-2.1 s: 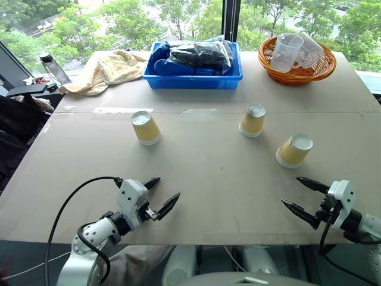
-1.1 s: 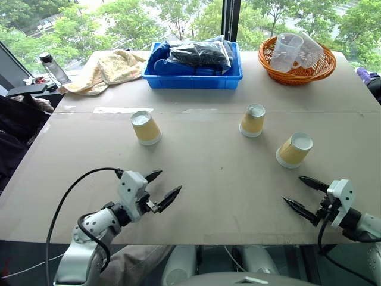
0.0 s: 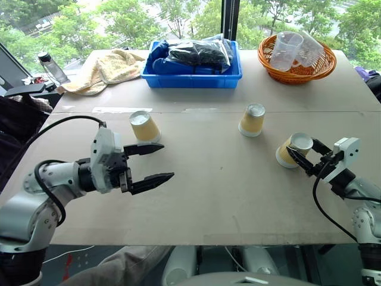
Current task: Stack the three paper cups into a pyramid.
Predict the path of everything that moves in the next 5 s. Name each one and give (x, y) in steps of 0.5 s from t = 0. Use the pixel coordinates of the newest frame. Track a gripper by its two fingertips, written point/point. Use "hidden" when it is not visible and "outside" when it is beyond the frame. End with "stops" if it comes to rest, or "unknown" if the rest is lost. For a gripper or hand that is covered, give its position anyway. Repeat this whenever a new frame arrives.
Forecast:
yellow paper cup: (294, 151) (295, 152) (292, 172) (289, 177) stops
yellow paper cup: (252, 120) (252, 120) (252, 120) (252, 120) (251, 120) (249, 119) (247, 119) (246, 134) (248, 157) (256, 168) (255, 172)
left gripper: (164, 146)/(174, 173) (168, 147)/(176, 178) (175, 137)/(177, 172) (174, 132)/(175, 167) (171, 127)/(174, 162) (168, 126)/(171, 159) (165, 124)/(169, 157) (165, 124)/(168, 158) (167, 126)/(169, 159) (170, 127)/(171, 160) (165, 124)/(169, 154)
right gripper: (304, 135)/(286, 147) (304, 138)/(288, 147) (300, 157)/(285, 169) (300, 126)/(280, 140) (294, 100)/(272, 115) (274, 101)/(258, 115) (254, 103)/(243, 116) (247, 118)/(240, 134) (248, 141)/(242, 161) (258, 151)/(247, 172) (280, 152)/(266, 178)

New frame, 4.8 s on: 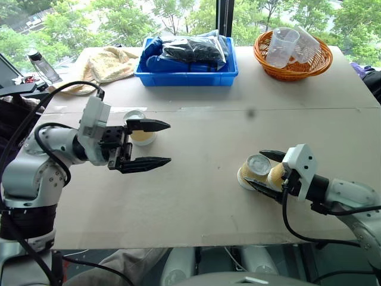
yellow paper cup: (141, 128) (144, 127) (146, 127) (147, 125) (148, 125) (148, 127) (150, 127) (210, 131) (273, 145) (289, 155) (289, 155)
left gripper: (171, 126)/(171, 159) (157, 121)/(166, 146) (138, 117)/(158, 133) (131, 113)/(155, 124) (132, 111)/(156, 120) (131, 114)/(154, 121) (136, 116)/(158, 120) (204, 115)/(220, 129) (274, 125)/(286, 149) (298, 129)/(306, 161) (281, 89)/(293, 125)
right gripper: (259, 151)/(243, 178) (312, 153)/(300, 179) (340, 163)/(330, 190) (343, 170)/(333, 197) (342, 168)/(331, 195) (340, 167)/(329, 194) stops

